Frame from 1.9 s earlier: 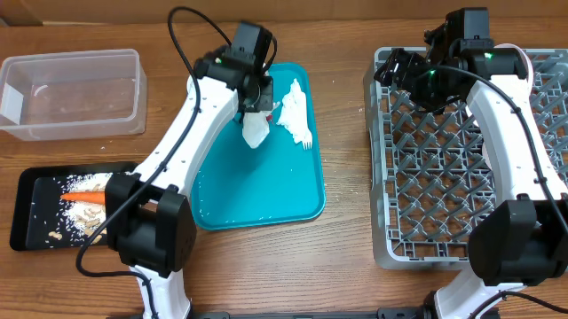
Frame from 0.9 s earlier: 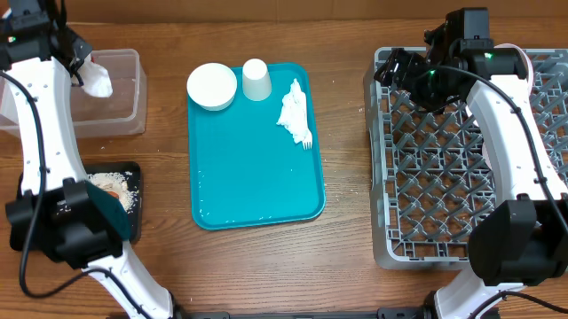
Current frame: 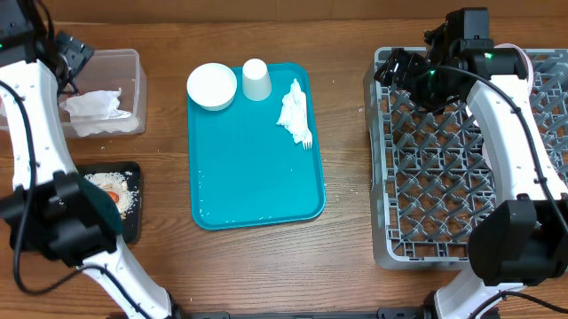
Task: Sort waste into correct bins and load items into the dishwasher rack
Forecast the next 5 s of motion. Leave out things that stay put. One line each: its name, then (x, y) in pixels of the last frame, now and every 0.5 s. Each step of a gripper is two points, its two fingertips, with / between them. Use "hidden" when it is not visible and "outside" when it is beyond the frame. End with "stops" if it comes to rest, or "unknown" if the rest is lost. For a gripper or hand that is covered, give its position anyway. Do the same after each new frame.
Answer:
small crumpled white napkin: (293, 112) (293, 112) (293, 112) (290, 116) (287, 121) (281, 124) (278, 95) (149, 71) (100, 81) (104, 91) (110, 88)
robot's left gripper: (54, 93)/(80, 55) (188, 57)/(230, 38) (263, 100)/(303, 94) (263, 112)/(300, 108) (265, 116)/(294, 113) (270, 122)/(270, 122) (264, 72)/(264, 72) (109, 44)/(111, 42) (47, 92)/(76, 56) (119, 78)/(153, 50) (202, 77)/(242, 69)

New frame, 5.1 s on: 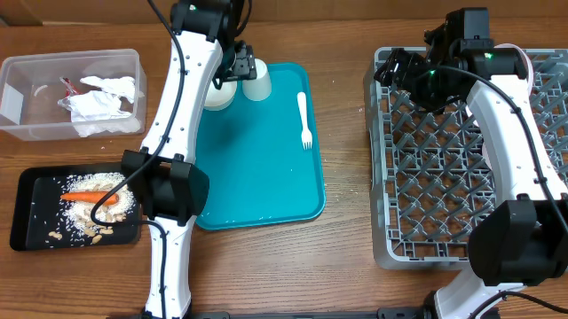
white bowl: (212, 86) (212, 86) (211, 86) (203, 87) (225, 100) (242, 119) (249, 143) (255, 167) (257, 175) stops
white cup: (257, 80) (257, 80) (256, 80) (254, 80) hidden hidden hidden hidden hidden (267, 89) (267, 89)
robot's left gripper: (205, 80)/(242, 75) (199, 93)/(236, 101) (206, 86)/(239, 100) (221, 105)/(223, 106) (248, 118)/(248, 118) (250, 133)/(250, 133) (267, 160)/(267, 160) (260, 172)/(282, 174) (227, 138)/(275, 140) (121, 138)/(169, 115) (101, 147)/(143, 114)
robot's right gripper: (376, 78)/(410, 96) (376, 78)/(410, 96) (376, 78)/(410, 96) (376, 78)/(410, 96) (376, 78)/(410, 96) (376, 78)/(410, 96) (376, 78)/(410, 96) (376, 78)/(410, 96) (376, 78)/(410, 96) (376, 78)/(410, 96) (360, 91)/(387, 111)

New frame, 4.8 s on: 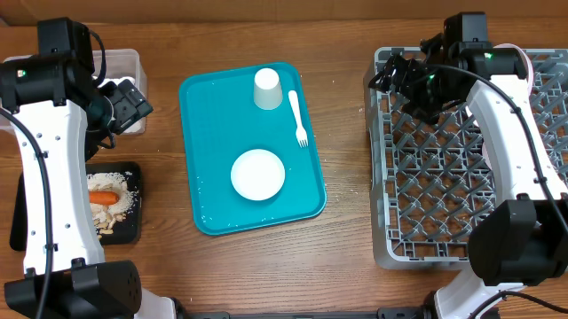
white bowl: (257, 175) (257, 175) (257, 175) (257, 175) (258, 170) (264, 171) (348, 145) (457, 112) (555, 80) (558, 62) (549, 55)
robot's right gripper: (370, 86)/(402, 108) (309, 127)/(345, 135) (263, 163)/(299, 162) (276, 167)/(295, 167) (283, 172)/(287, 172) (289, 176)/(290, 176) (378, 138)/(378, 138) (475, 145)/(475, 145) outside outside (558, 80)/(558, 80)

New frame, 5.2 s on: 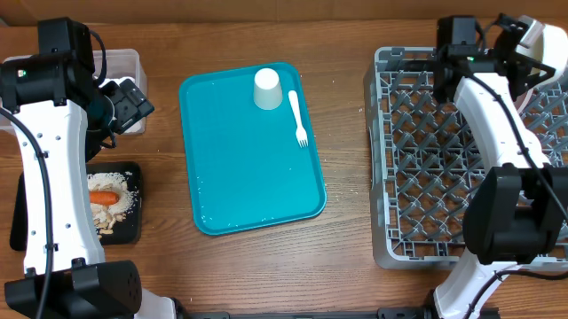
white bowl: (545, 53) (502, 73) (497, 82) (492, 91) (487, 100) (472, 112) hidden hidden (475, 121) (466, 121) (459, 126)
pink plate: (500, 86) (501, 86) (501, 86) (501, 86) (501, 86) (497, 87) (479, 99) hidden hidden (504, 101) (510, 100)
robot's right gripper: (550, 77)/(550, 77) (512, 83)/(513, 83) (507, 94)/(508, 94) (510, 97)/(510, 97) (502, 110)/(502, 110) (475, 122)/(486, 122) (423, 91)/(461, 101) (439, 92)/(450, 95) (441, 104)/(446, 106) (489, 110)/(497, 113) (494, 107)/(507, 114)

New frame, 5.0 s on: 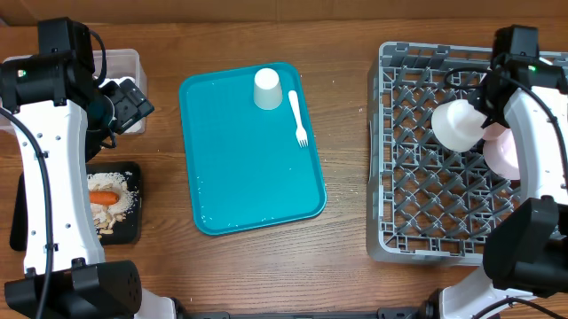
pink plate: (510, 100) (498, 84) stops
robot's right gripper: (494, 107)/(507, 114) (508, 98)/(520, 106) (471, 78)/(491, 93) (324, 73)/(364, 76) (266, 121)/(302, 113) (266, 130)/(298, 123) (271, 126)/(302, 120) (271, 119)/(302, 113) (271, 122)/(302, 116) (281, 129)/(301, 125) (287, 124)/(299, 123)

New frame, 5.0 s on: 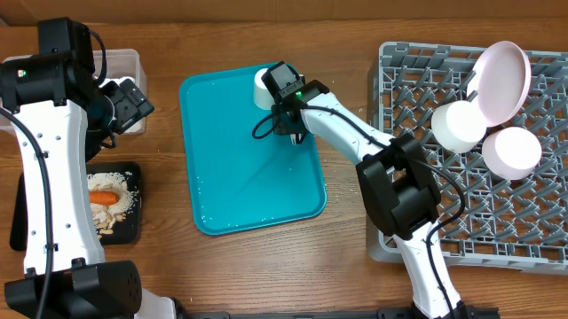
white plastic fork: (293, 119) (293, 120) (292, 125) (333, 117) (374, 109) (389, 97) hidden (389, 97) stops
robot's right gripper: (287, 124)/(299, 123) (293, 126)/(296, 125) (292, 131)/(295, 131) (366, 89)/(369, 90) (398, 97)/(409, 99) (386, 98)/(410, 102) (279, 71)/(319, 69) (245, 74)/(284, 69) (252, 81)/(289, 74) (254, 80)/(288, 73) (255, 84)/(283, 77)

